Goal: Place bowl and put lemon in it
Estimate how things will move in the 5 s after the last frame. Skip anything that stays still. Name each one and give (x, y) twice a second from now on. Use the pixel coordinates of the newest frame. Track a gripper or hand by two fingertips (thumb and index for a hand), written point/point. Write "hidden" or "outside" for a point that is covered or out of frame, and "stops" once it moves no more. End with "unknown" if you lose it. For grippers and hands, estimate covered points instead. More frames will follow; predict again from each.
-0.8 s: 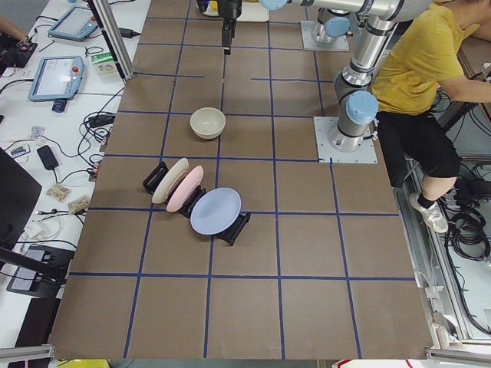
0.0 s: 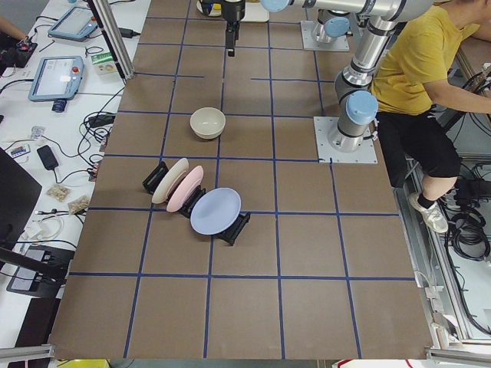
cream bowl: (208, 123) (208, 123) (208, 123) (208, 123) (208, 122) (209, 122) (210, 111) (211, 96) (215, 86) (219, 78) (222, 72)
yellow lemon: (217, 4) (217, 4) (217, 4) (217, 4) (217, 4) (217, 4) hidden hidden hidden hidden (218, 14)
right gripper: (231, 56)/(231, 51) (220, 88)/(220, 81) (209, 120)/(209, 112) (204, 139)/(204, 131) (205, 141)/(205, 134) (204, 137)/(204, 134) (205, 125)/(205, 122) (208, 111)/(208, 108) (213, 100)/(213, 97) (217, 89)/(217, 86) (221, 82)/(221, 78)
human hand on the left: outside outside (489, 123)/(488, 133) (489, 122)/(488, 132) (488, 120)/(488, 129) (484, 119)/(485, 126) (471, 115)/(471, 122) (454, 110)/(453, 116) (446, 105)/(446, 112) (441, 99)/(441, 109) (436, 99)/(436, 110)

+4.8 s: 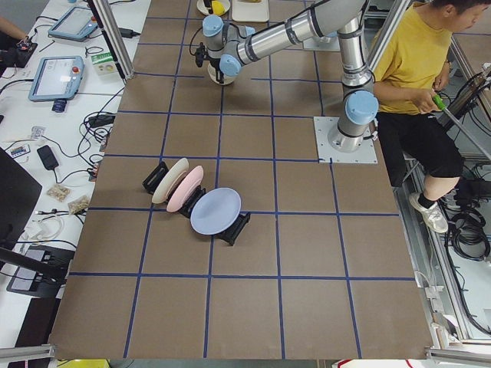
yellow lemon: (218, 8) (218, 27) (219, 46) (221, 63) (226, 71) stops
right gripper: (220, 83)/(220, 80) (223, 79)/(223, 75) (226, 76)/(226, 71) (227, 74)/(227, 68) (221, 77)/(221, 71) (219, 77)/(219, 71) (219, 76)/(219, 70) (222, 68)/(222, 63) (226, 61)/(226, 55) (229, 56)/(229, 51) (230, 56)/(230, 51)
left gripper: (210, 11)/(226, 11) (211, 30)/(226, 30) (212, 49)/(227, 49) (213, 62)/(228, 62) (215, 55)/(229, 55) (214, 54)/(228, 54) (213, 54)/(228, 54) outside outside outside outside
human hand on the left: (437, 96)/(438, 107) (432, 104)/(431, 116) (427, 112)/(424, 124) (424, 119)/(418, 131) (426, 124)/(420, 135) stops
human hand on the right: (436, 87)/(439, 92) (437, 93)/(442, 99) (437, 99)/(444, 106) (439, 105)/(447, 113) (443, 110)/(450, 119) (442, 110)/(449, 118) (442, 111)/(450, 118) (446, 112)/(455, 119) (450, 113)/(460, 121) stops

